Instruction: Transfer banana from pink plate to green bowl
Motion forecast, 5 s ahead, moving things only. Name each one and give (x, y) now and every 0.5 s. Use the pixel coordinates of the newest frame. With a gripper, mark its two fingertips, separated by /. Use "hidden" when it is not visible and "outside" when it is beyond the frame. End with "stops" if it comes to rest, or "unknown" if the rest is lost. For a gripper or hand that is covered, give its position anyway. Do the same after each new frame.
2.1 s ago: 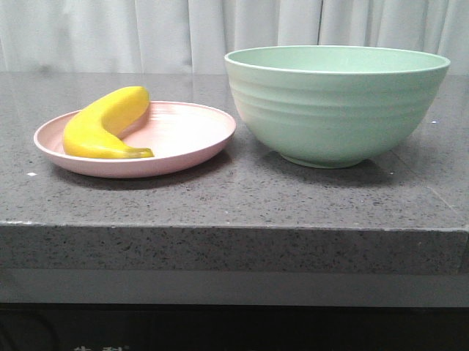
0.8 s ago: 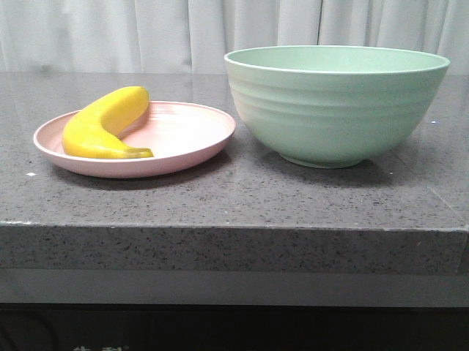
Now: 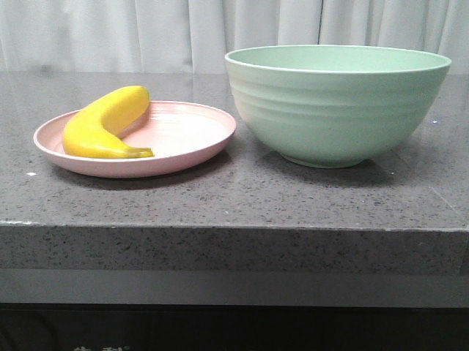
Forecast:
yellow banana: (105, 123) (105, 123) (105, 123) (105, 123) (105, 123) (112, 104) (105, 9) (122, 4) (122, 4) (122, 7) (225, 21)
robot's left gripper: outside outside outside (60, 109)/(108, 106) (68, 139)/(115, 138) (88, 124)/(113, 123) outside outside outside outside outside

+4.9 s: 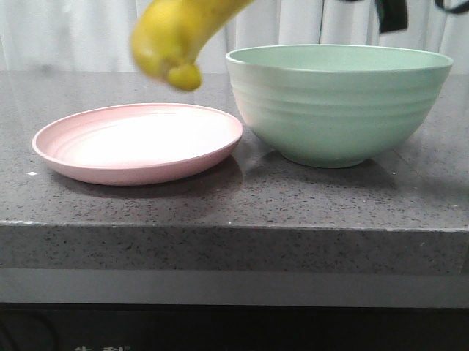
yellow banana: (194, 26) (335, 4) (313, 62) (309, 77) stops
robot's right gripper: outside outside outside/(325, 6) outside/(334, 6) outside outside outside outside outside outside outside

